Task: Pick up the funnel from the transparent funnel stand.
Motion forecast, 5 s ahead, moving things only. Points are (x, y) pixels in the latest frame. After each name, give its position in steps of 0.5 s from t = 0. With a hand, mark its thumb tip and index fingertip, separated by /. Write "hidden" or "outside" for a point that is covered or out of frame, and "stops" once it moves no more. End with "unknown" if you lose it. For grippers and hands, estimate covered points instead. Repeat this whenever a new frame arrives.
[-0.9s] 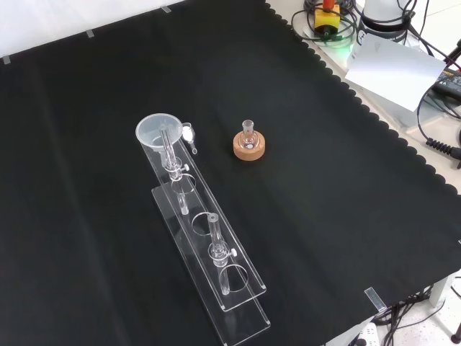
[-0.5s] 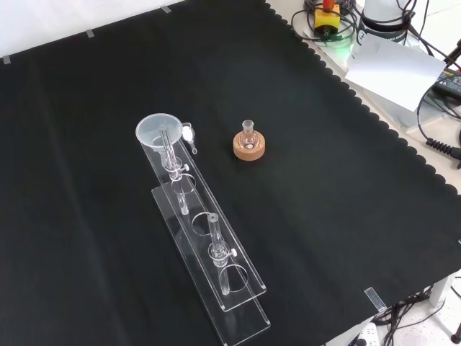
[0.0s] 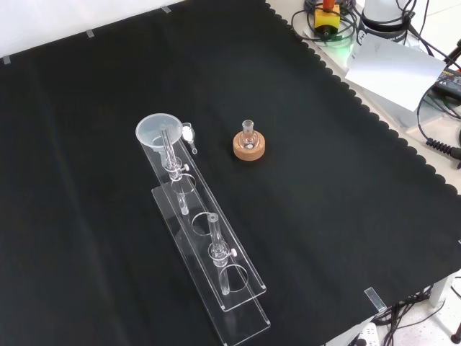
white five-fingered robot hand: outside outside outside (202, 46)/(153, 41) (199, 80)/(142, 71) (198, 114)/(135, 107) (204, 131)/(136, 132) (200, 133)/(132, 138) (197, 136)/(128, 140) (195, 140)/(128, 146) (192, 140)/(130, 146)

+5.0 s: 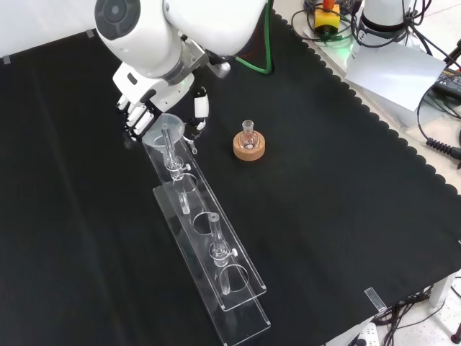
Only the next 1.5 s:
translucent plastic funnel: (162, 135) (165, 126) (160, 93) (170, 51)
white five-fingered robot hand: (192, 140)/(130, 146) (194, 135)/(133, 135) (190, 105)/(126, 98) (200, 63)/(133, 49)

